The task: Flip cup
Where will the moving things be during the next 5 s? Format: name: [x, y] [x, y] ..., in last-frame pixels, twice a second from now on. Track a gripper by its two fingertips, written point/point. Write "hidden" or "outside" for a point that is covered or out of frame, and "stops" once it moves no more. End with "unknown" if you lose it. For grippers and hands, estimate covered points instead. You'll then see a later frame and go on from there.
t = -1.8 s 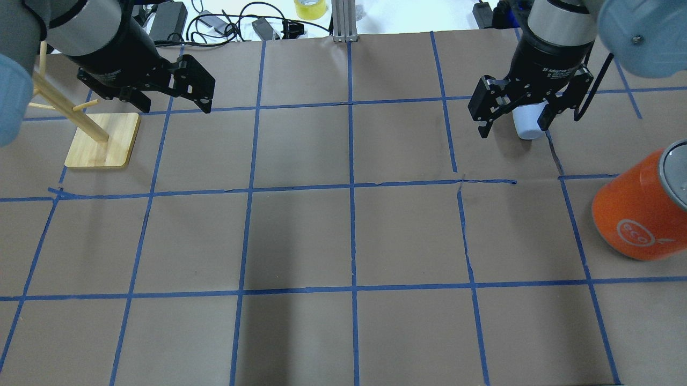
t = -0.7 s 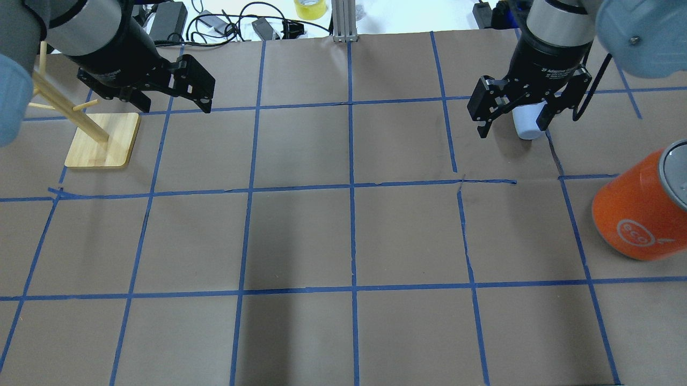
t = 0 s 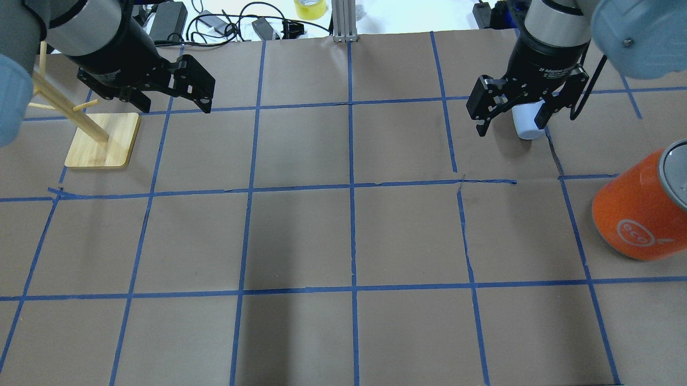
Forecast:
light blue cup: [528, 114] [528, 114] [528, 114] [528, 114] [528, 114] [530, 115] [525, 100] [454, 102] [380, 106] [330, 134] [310, 149]
robot's right gripper: [482, 131]/[536, 125] [494, 113]/[545, 106] [507, 106]/[553, 104] [513, 107]/[554, 109] [515, 112]/[553, 115] [516, 112]/[547, 116] [497, 95]/[528, 94] [409, 110]/[433, 92] [354, 130]/[361, 102] [318, 156]/[321, 127] [312, 164]/[314, 136]

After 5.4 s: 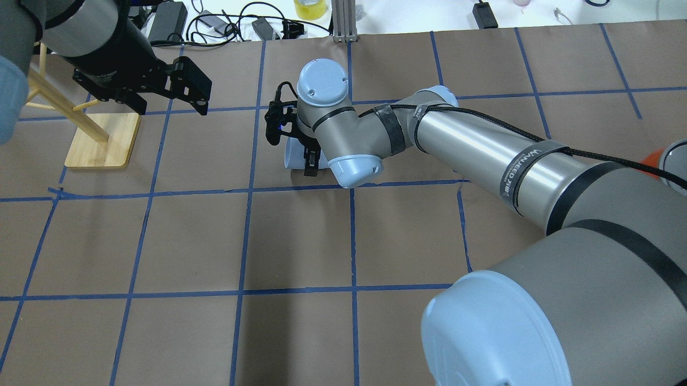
light blue cup: [307, 154] [298, 161] [297, 162] [297, 162] [297, 162] [297, 162] [297, 162] [298, 157] [299, 149] [270, 143] [231, 138]
robot's left gripper: [148, 110]/[204, 110] [144, 118]/[200, 117] [140, 122]/[194, 120] [190, 126]/[230, 123] [245, 133]/[273, 123] [270, 150]/[292, 137] [284, 158]/[303, 141] [292, 154]/[305, 141] [300, 139]/[301, 138] [269, 124]/[270, 122] [225, 123]/[227, 122]
robot's right gripper: [311, 167]/[314, 137] [314, 163]/[317, 128] [354, 140]/[378, 110] [431, 124]/[476, 114] [473, 122]/[526, 118] [479, 125]/[534, 123] [496, 118]/[552, 119] [501, 98]/[559, 101] [500, 88]/[558, 93] [498, 106]/[556, 111] [497, 118]/[554, 123]

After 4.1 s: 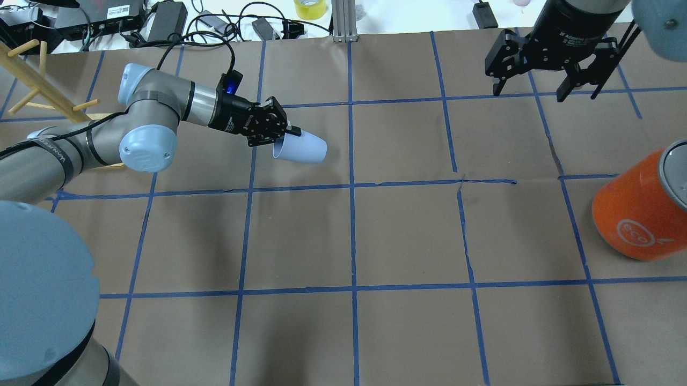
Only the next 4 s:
light blue cup: [299, 147] [261, 142] [222, 136] [183, 131] [187, 133] stops
robot's left gripper: [299, 134]/[300, 133] [258, 123]/[259, 122] [216, 122]/[218, 122] [197, 126]/[199, 126] [194, 126]/[202, 126] [183, 113]/[216, 114] [173, 81]/[223, 82] [144, 89]/[203, 90] [139, 102]/[199, 103]
robot's right gripper: [498, 91]/[557, 96] [498, 111]/[555, 116] [497, 120]/[554, 125] [497, 125]/[553, 130] [497, 125]/[553, 130] [497, 125]/[553, 130] [503, 126]/[561, 129] stops

